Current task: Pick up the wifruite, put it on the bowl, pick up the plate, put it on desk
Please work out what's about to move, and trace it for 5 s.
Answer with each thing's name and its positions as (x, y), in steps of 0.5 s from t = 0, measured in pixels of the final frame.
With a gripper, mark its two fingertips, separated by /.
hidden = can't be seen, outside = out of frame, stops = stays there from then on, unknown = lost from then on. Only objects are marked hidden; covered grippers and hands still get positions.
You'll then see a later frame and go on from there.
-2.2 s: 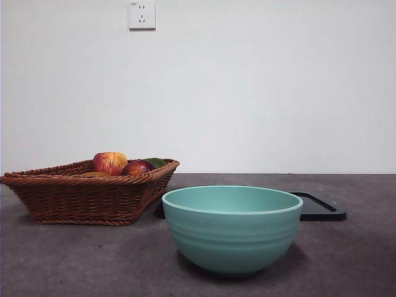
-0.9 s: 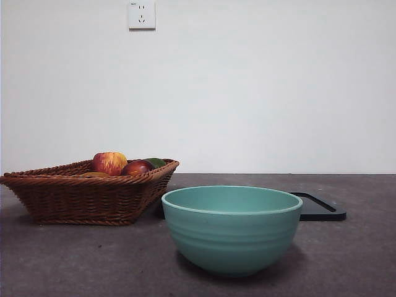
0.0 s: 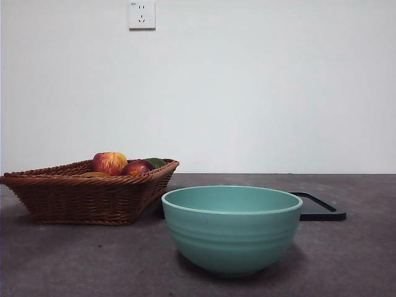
brown kiwifruit: (93, 185) (93, 185) (93, 185) (96, 165) (121, 97) (202, 145) (224, 213) (235, 224) stops
left gripper: outside (10, 54)/(41, 30) (58, 137)/(102, 128) (75, 163)/(112, 161) (98, 90)/(137, 89) (179, 137)/(221, 138) (204, 206)/(243, 216) (209, 176)/(253, 176) (135, 69)/(172, 51) (54, 39)/(84, 4) (25, 36)/(54, 0)

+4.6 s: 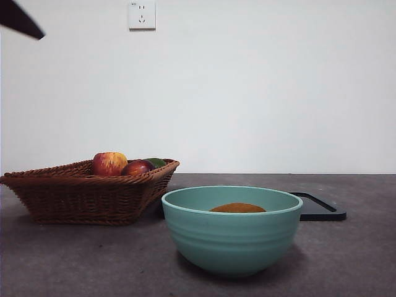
brown kiwifruit: (237, 226) (237, 226) (237, 226) (235, 225) (234, 224) hidden hidden (233, 183) hidden hidden hidden
teal bowl: (232, 230) (232, 230) (232, 230) (229, 228) (225, 213) (230, 171) (244, 161) (229, 185) stops
left gripper: (42, 37)/(71, 0) (22, 36)/(51, 0) stops
right gripper: outside (340, 11)/(379, 67) (271, 142)/(309, 157) (266, 183)/(287, 189) (261, 192)/(270, 193) (264, 152)/(271, 153) (271, 148)/(277, 149) (252, 174)/(259, 175) (254, 151)/(268, 154) (281, 74)/(301, 78) (332, 2)/(350, 16)

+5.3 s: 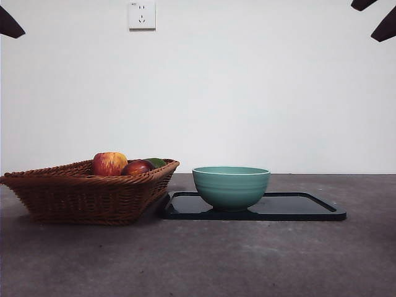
brown kiwifruit: hidden hidden hidden hidden hidden hidden hidden hidden (230, 145) (182, 76) (120, 35)
left gripper: (22, 35)/(50, 0) (23, 35)/(51, 0) (84, 43)/(112, 14) (167, 73)/(193, 52) (212, 135)/(236, 129) (227, 173)/(251, 172) (231, 185)/(253, 184) (229, 191)/(249, 191) (223, 159)/(242, 160) (171, 72)/(194, 72) (106, 31)/(134, 31)
right gripper: (355, 8)/(375, 40) (356, 9)/(376, 40) (356, 9)/(376, 40) (358, 11)/(378, 41) (365, 15)/(385, 46) (366, 15)/(386, 46) (366, 15)/(386, 46) (366, 15)/(386, 46) (366, 15)/(386, 46) (364, 14)/(384, 45) (361, 12)/(381, 43)

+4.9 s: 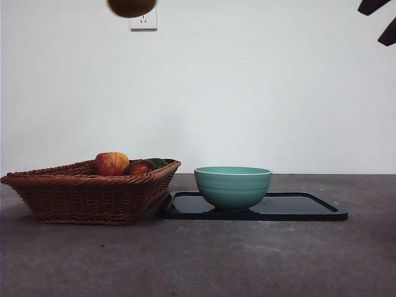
brown kiwifruit: (132, 2) (90, 119) (93, 184) stops
teal bowl: (231, 187) (231, 187) (231, 187) (231, 187) (231, 187) (231, 187) (231, 187) (231, 187) (233, 174) (253, 92) (276, 83)
left gripper: (119, 0)/(146, 0) (73, 110)/(105, 107) (81, 177)/(109, 176) (69, 120)/(112, 107) (61, 54)/(94, 15) (54, 44)/(77, 0) stops
right gripper: (362, 13)/(382, 44) (358, 11)/(378, 41) (358, 11)/(378, 41) (357, 10)/(376, 40) (351, 8)/(372, 38) (333, 23)/(358, 49) (283, 75)/(310, 91) (263, 143)/(286, 152) (258, 164)/(271, 167) (285, 82)/(291, 84) (312, 64)/(321, 67)

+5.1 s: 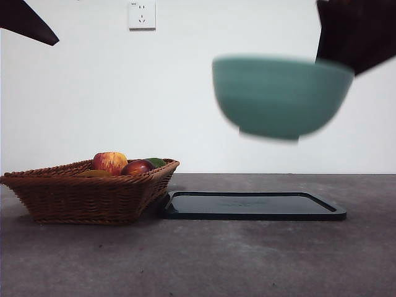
teal bowl: (281, 97) (252, 211) (252, 223) stops
left gripper: (56, 43)/(79, 0) (56, 43)/(79, 0) (54, 44)/(77, 0) (54, 45)/(77, 0) (53, 45)/(76, 0) (56, 38)/(73, 8) (61, 28)/(68, 20) (61, 28)/(68, 20) outside outside outside
right gripper: (317, 73)/(327, 76) (284, 190)/(294, 194) (272, 189)/(301, 193) (297, 96)/(327, 115) (332, 31)/(359, 66) (347, 29)/(365, 57) (352, 40)/(358, 47) stops

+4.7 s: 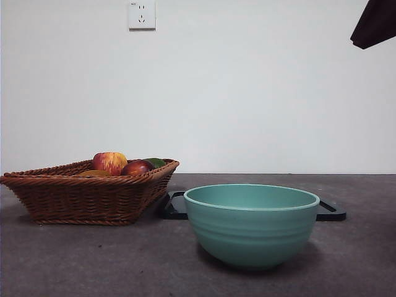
right gripper: (352, 40)/(358, 47) (352, 40)/(358, 47) (352, 40)/(358, 47) (351, 40)/(358, 47) (351, 40)/(358, 47) (359, 26)/(365, 34) outside outside outside outside outside

